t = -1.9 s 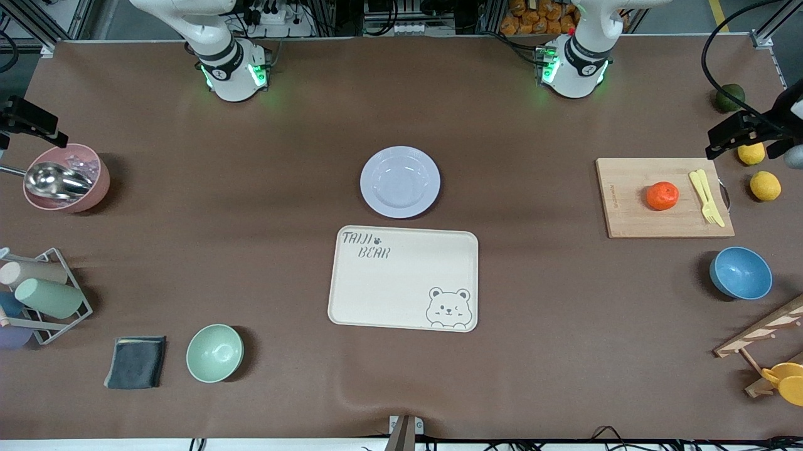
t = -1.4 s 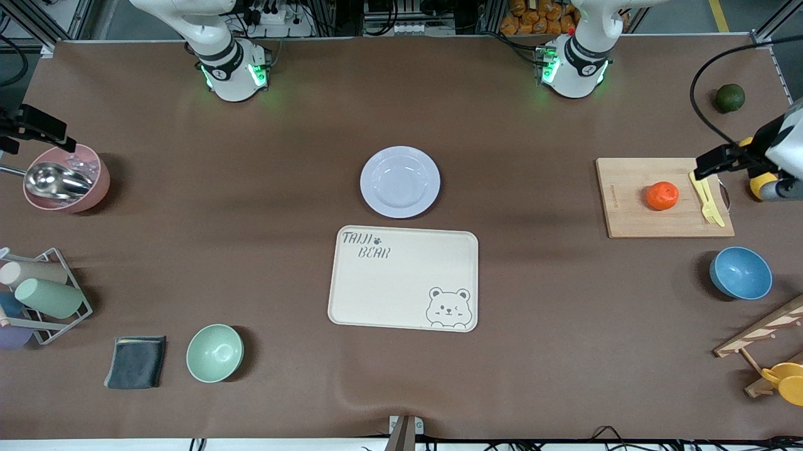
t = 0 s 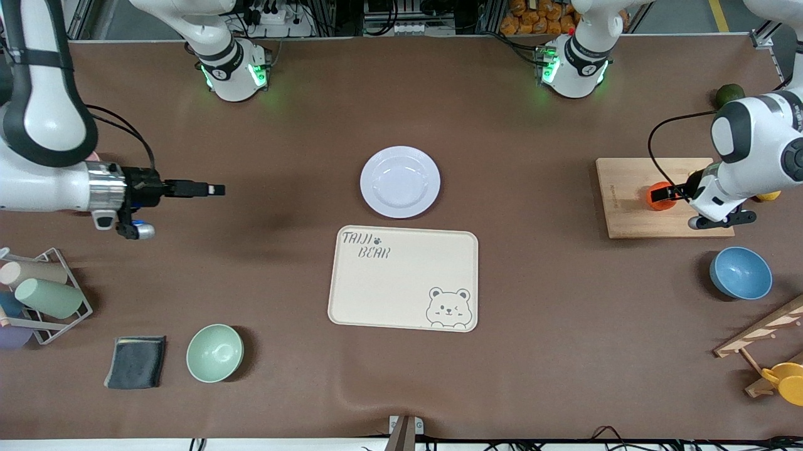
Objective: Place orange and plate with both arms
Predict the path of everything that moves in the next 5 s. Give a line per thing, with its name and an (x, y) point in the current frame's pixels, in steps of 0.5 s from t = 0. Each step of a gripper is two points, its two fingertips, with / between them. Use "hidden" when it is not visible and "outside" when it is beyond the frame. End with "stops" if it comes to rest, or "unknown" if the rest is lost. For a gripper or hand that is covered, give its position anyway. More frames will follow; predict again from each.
orange: (661, 197) (660, 196) (659, 196) (657, 195) (657, 196) (646, 197) (577, 195) (514, 182) (450, 169) (417, 168) hidden
robot's left gripper: (655, 199)/(689, 194) (650, 200)/(683, 195) (648, 201)/(681, 197) (646, 201)/(674, 198) (647, 201)/(670, 199) (640, 202)/(663, 200) (563, 203)/(588, 199) (475, 185)/(498, 177) (432, 176)/(453, 166) (399, 179)/(417, 165) (397, 186)/(414, 173)
robot's right gripper: (207, 189)/(225, 190) (251, 193)/(264, 194) (288, 198)/(298, 199) (322, 197)/(332, 196) (340, 199)/(350, 196) (354, 197)/(366, 193) (355, 196)/(366, 194) (356, 195)/(367, 192) (339, 201)/(347, 200) stops

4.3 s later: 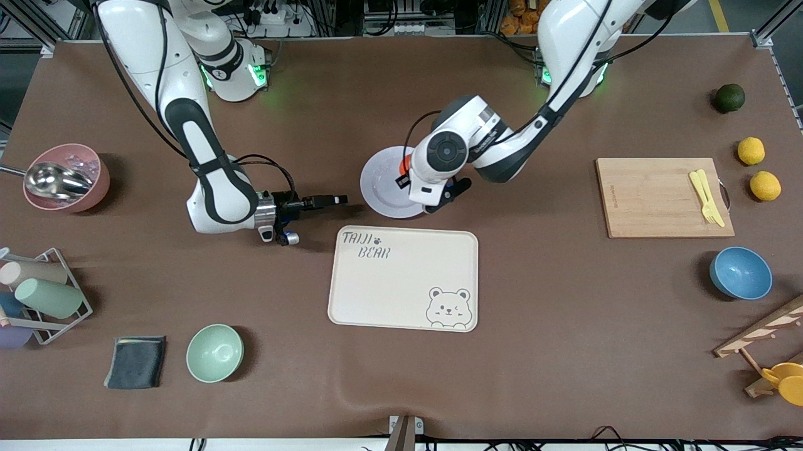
orange: (417, 168) hidden hidden (399, 191) (402, 183) (403, 180) (403, 180) (403, 180) (406, 184) (413, 188) (423, 185)
robot's left gripper: (408, 178)/(427, 165) (395, 184)/(412, 171) (396, 188)/(414, 174) (392, 201)/(417, 181) (443, 210)/(471, 185) (538, 208)/(573, 187) (613, 191)/(653, 175) (679, 169)/(725, 159) (688, 166)/(737, 158) stops
robot's right gripper: (340, 200)/(348, 198) (340, 200)/(349, 198) (343, 200)/(352, 198) (346, 198)/(356, 195) (357, 193)/(368, 191) (359, 193)/(370, 191) (363, 192)/(371, 190) (363, 190)/(371, 188) (367, 189)/(370, 188) (373, 189)/(374, 188) (379, 183)/(379, 183)

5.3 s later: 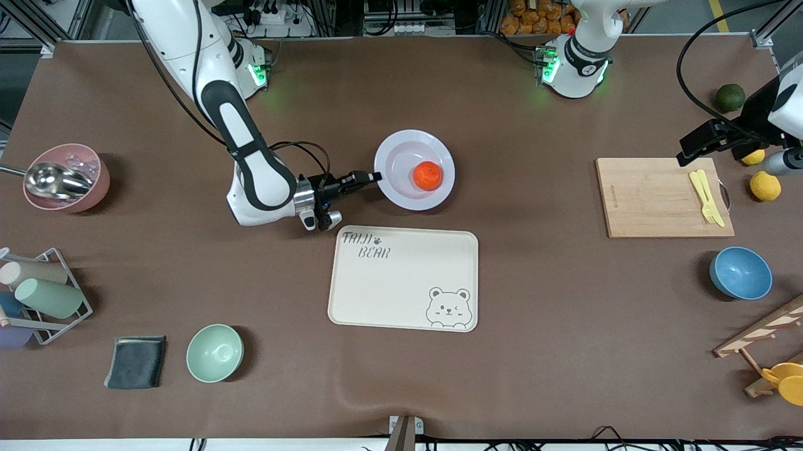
orange: (428, 175) (424, 184) (411, 206) (406, 225) (405, 250) (409, 273) (411, 284) stops
pale lavender plate: (414, 169) (411, 176) (399, 198) (394, 216) (394, 240) (399, 263) (401, 274) stops
robot's right gripper: (382, 175)/(382, 174) (378, 180)/(378, 180) (361, 200)/(361, 200) (357, 215)/(357, 214) (357, 238)/(358, 238) (361, 260)/(362, 260) (369, 269)/(369, 269) (361, 270)/(368, 268) (350, 265)/(364, 262) (332, 252)/(348, 251) (277, 228)/(301, 227)

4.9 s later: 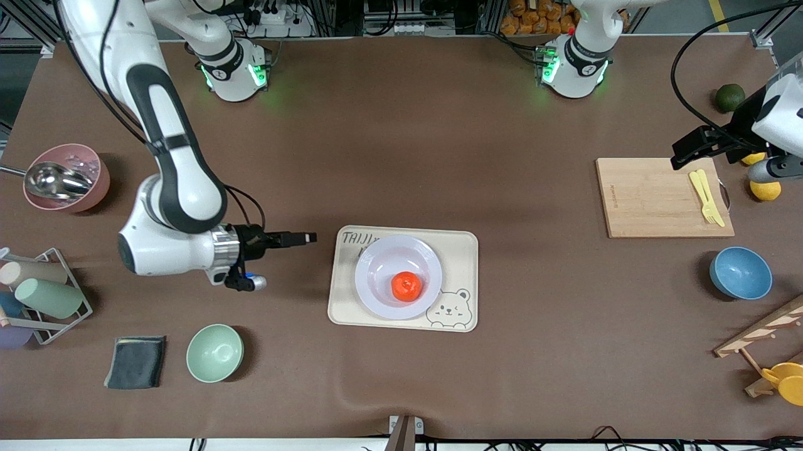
robot's right gripper: (293, 237)/(316, 236) (228, 215)/(256, 213) (153, 199)/(190, 197) (62, 182)/(108, 176) (30, 141)/(81, 136) (37, 142)/(92, 141) (36, 143)/(91, 141) stops

